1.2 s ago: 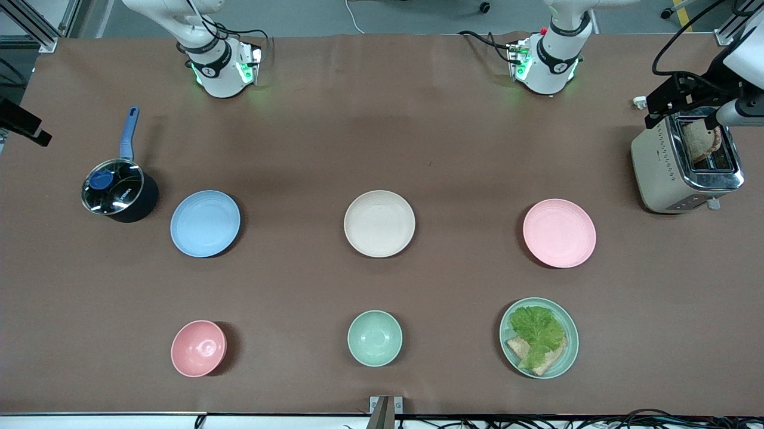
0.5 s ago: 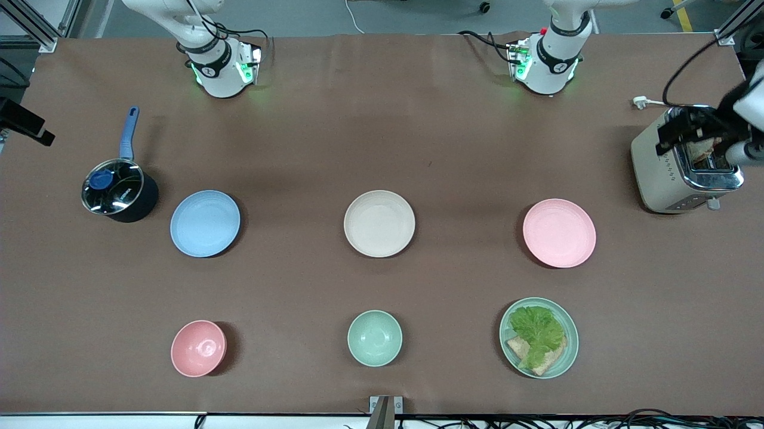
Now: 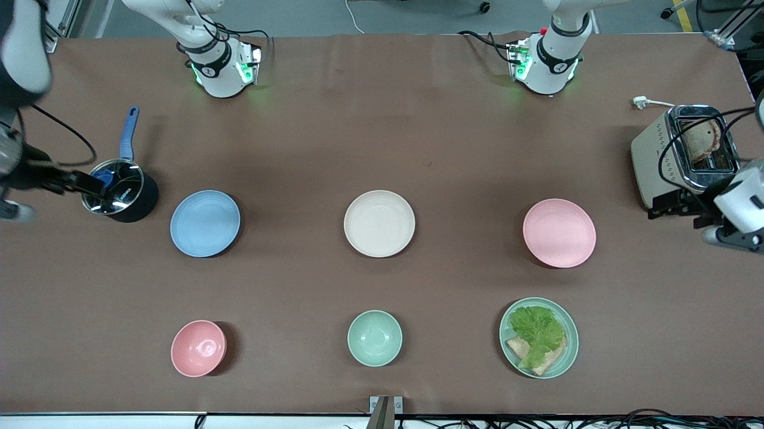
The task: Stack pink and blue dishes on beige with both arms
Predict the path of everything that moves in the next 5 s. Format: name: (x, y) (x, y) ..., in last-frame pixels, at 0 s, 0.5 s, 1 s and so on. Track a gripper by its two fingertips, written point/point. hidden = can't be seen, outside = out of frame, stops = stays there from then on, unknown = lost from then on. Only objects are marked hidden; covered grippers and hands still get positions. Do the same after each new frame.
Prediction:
blue plate: (205, 223) (205, 223) (205, 223) (205, 223) (208, 223) (212, 227) (216, 233) (263, 235) (292, 227) (307, 222) (328, 217)
pink plate: (559, 232) (559, 232) (559, 232) (559, 232) (557, 237) (515, 238) (448, 234) (409, 231) (386, 224) stops
robot's left gripper: (651, 216)/(693, 225) (616, 237)/(646, 251) (595, 242)/(612, 254) (589, 244)/(596, 249) (592, 252)/(593, 253) (553, 248)/(554, 248) (481, 238)/(483, 238) (444, 230)/(445, 230) (417, 218)/(419, 218) (408, 222)/(422, 220) (482, 253)/(519, 246)
robot's right gripper: (66, 191)/(106, 195) (122, 230)/(153, 228) (153, 240)/(178, 234) (171, 232)/(189, 227) (180, 227)/(186, 226) (174, 230)/(175, 230) (171, 230)/(172, 230) (231, 228)/(232, 228) (259, 217)/(261, 218) (265, 215)/(267, 215) (292, 210)/(294, 210)

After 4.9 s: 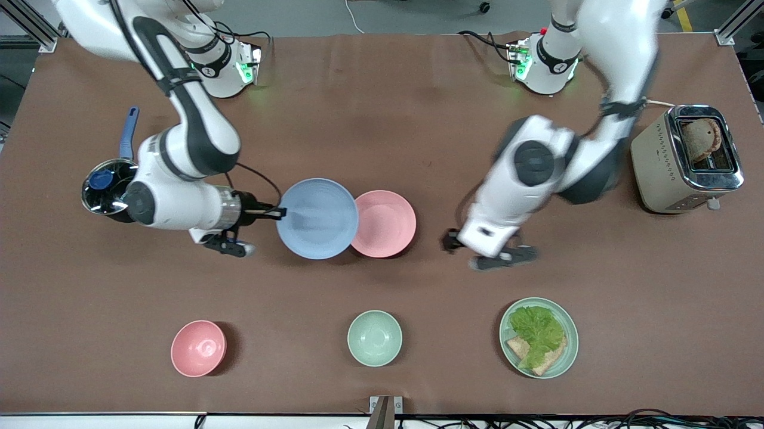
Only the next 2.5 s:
blue plate: (318, 218) (365, 216) (382, 220) stops
robot's left gripper: (451, 249)/(486, 243) (581, 221)/(627, 216) (630, 146)/(687, 144) (663, 135)/(719, 136) stops
robot's right gripper: (282, 211)/(283, 211) (336, 205)/(338, 205) (349, 212)/(350, 213) (346, 211)/(351, 212) (292, 210)/(320, 214) (123, 204)/(162, 216)

